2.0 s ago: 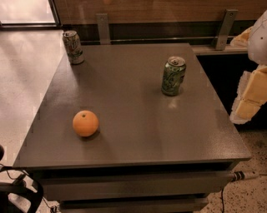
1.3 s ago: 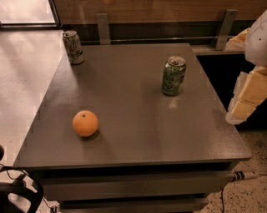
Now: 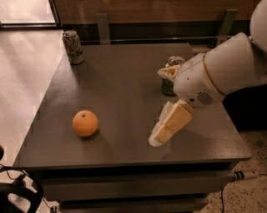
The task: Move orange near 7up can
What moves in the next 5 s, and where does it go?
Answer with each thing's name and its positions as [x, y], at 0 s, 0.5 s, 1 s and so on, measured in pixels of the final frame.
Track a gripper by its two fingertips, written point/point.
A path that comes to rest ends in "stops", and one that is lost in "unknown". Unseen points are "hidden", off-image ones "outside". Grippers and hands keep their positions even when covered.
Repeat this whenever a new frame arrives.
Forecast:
robot gripper: [154, 142]/[159, 72] [135, 140]/[145, 72] [117, 137]/[131, 72] [104, 144]/[119, 81] [89, 150]/[104, 88] [81, 153]/[96, 92] [73, 156]/[87, 95] [72, 149]/[84, 106] [69, 141]/[77, 111] [69, 138]/[76, 111] [69, 135]/[75, 110]

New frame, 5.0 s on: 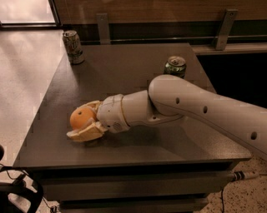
orange: [83, 120] [86, 98] [89, 77] [91, 63] [94, 62] [89, 60] [85, 59] [83, 60] [83, 61] stops
robot gripper: [69, 135]/[75, 110] [72, 110]/[79, 90] [75, 86]/[84, 71] [78, 69]/[87, 57] [81, 66]/[91, 56] [76, 64]/[86, 55] [72, 63]/[82, 55] [71, 64]/[81, 56] [71, 65]/[81, 57] stops

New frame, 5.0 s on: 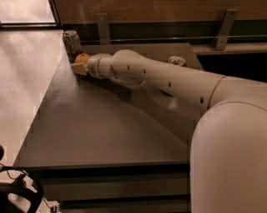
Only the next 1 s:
robot gripper: [71, 65]/[82, 57] [69, 67]/[83, 57] [64, 71]/[85, 55]

